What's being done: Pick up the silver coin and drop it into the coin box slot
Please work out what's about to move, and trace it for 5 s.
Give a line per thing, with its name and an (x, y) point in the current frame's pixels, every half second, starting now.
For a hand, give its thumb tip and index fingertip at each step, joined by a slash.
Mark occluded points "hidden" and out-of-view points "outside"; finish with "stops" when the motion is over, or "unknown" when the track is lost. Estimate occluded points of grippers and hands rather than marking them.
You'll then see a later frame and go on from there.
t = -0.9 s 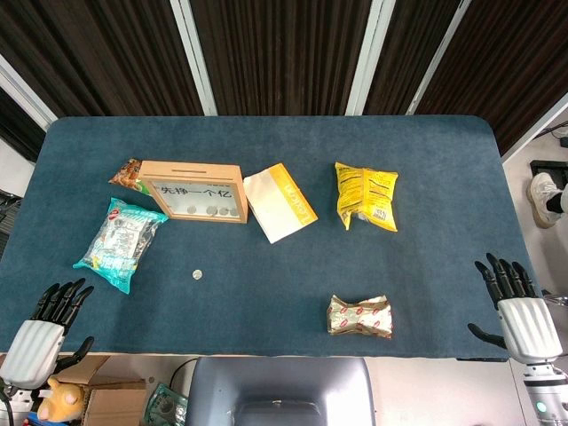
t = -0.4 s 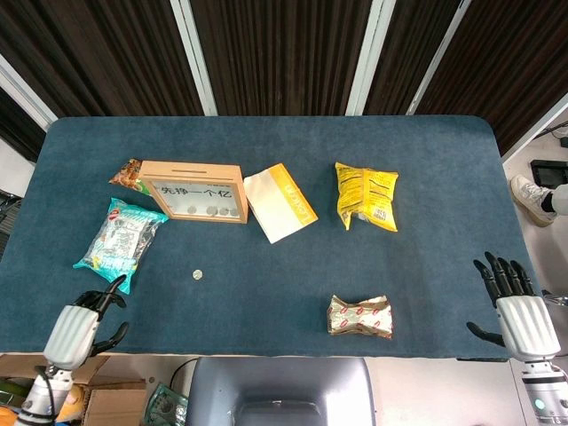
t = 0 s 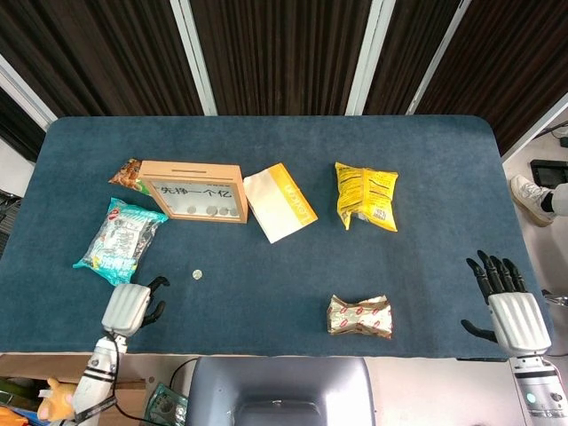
silver coin: (197, 274) (197, 274) (197, 274) (197, 274) (197, 274) (197, 274) (196, 275) (194, 275) (193, 273) (192, 262) (166, 191)
left robot hand: (163, 303)/(169, 284) (183, 292)/(188, 274) (189, 288)/(195, 271) (192, 285)/(197, 270) (194, 283)/(199, 270) (194, 282)/(199, 270) (193, 280)/(196, 270) (192, 278)/(194, 270) (192, 276)/(193, 270) (191, 264)/(193, 259) (164, 194)/(165, 189)

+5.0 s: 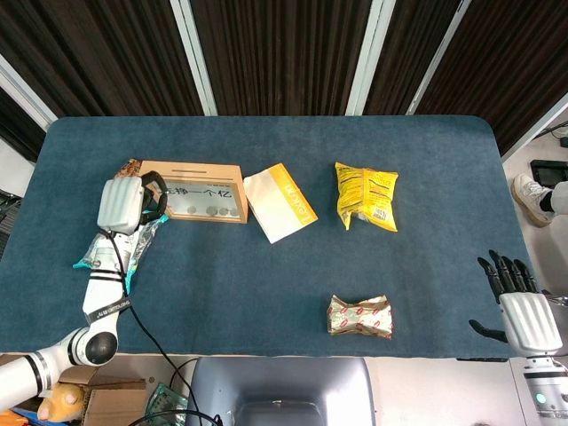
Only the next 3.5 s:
silver coin: (166, 191) (182, 165) (194, 163) (196, 169) (194, 169) (197, 185) (202, 209) (201, 210)
left robot hand: (164, 194)/(165, 189) (181, 168)/(182, 162) (193, 165)/(193, 161) (194, 170)/(196, 165) (193, 169)/(195, 165) (191, 169)/(195, 156) (172, 196)/(180, 161) (146, 236)/(156, 189)
right robot hand: (470, 322)/(478, 258) (472, 320)/(482, 256) (478, 318)/(490, 254) (479, 318)/(491, 254) (478, 318)/(490, 254) (477, 318)/(490, 255) (476, 320)/(487, 256) (474, 321)/(485, 257)

